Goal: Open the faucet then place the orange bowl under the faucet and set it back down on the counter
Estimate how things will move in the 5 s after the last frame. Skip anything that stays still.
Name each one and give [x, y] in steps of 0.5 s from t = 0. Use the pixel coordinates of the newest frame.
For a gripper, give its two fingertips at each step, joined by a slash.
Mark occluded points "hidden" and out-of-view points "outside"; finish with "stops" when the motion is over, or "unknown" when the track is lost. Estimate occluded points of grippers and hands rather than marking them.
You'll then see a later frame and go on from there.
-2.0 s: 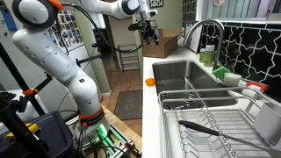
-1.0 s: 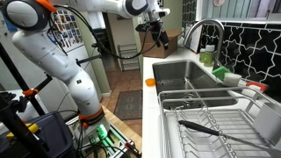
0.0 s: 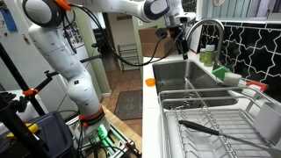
gripper: [186, 59]/[181, 55] [205, 61]/[198, 55] [210, 60]/[203, 54] [216, 58]/[206, 53] [220, 60]/[210, 55] [222, 62]/[214, 59] [221, 62]/[218, 61] [221, 63]/[218, 61] [221, 59]/[213, 55] [203, 65]/[194, 60] [195, 67]/[187, 61]

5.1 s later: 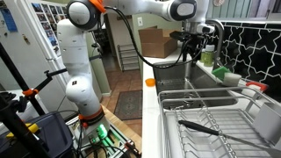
small orange bowl: [151, 82] [151, 82] [151, 82] [151, 82] [151, 82] [151, 82] [151, 82] [153, 82] [158, 80] [166, 77] [174, 72]
gripper: [193, 67]/[185, 62] [179, 76]/[172, 70] [174, 83]/[165, 78] [170, 81]/[159, 76] [165, 82]/[154, 78] [165, 81]/[154, 78] [164, 84]/[153, 81] [160, 85]/[156, 84] [162, 82]/[162, 82] [174, 80]/[173, 80] [178, 77]/[178, 77]

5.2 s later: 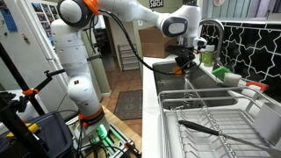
small orange bowl: [177, 71] [182, 67] [186, 65] [186, 65] [187, 65] [187, 65] [181, 68] [170, 70] [163, 71] [156, 72] [149, 76]
gripper: [183, 75]/[183, 74] [188, 70]/[188, 70] [190, 68]/[190, 68] [191, 68]/[190, 67] [190, 68]/[190, 68] [191, 69]/[190, 68] [187, 72]/[187, 72] [176, 74]/[176, 74] [167, 74]/[166, 73] [161, 75]/[160, 75] [152, 78]/[151, 78]

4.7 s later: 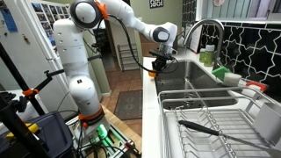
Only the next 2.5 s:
small orange bowl: [153, 73] [148, 77] stops
gripper: [157, 76]/[156, 76] [151, 79]/[151, 79] [154, 80]/[152, 79] [159, 75]/[150, 72] [158, 60]/[149, 57] [157, 53]/[152, 49]

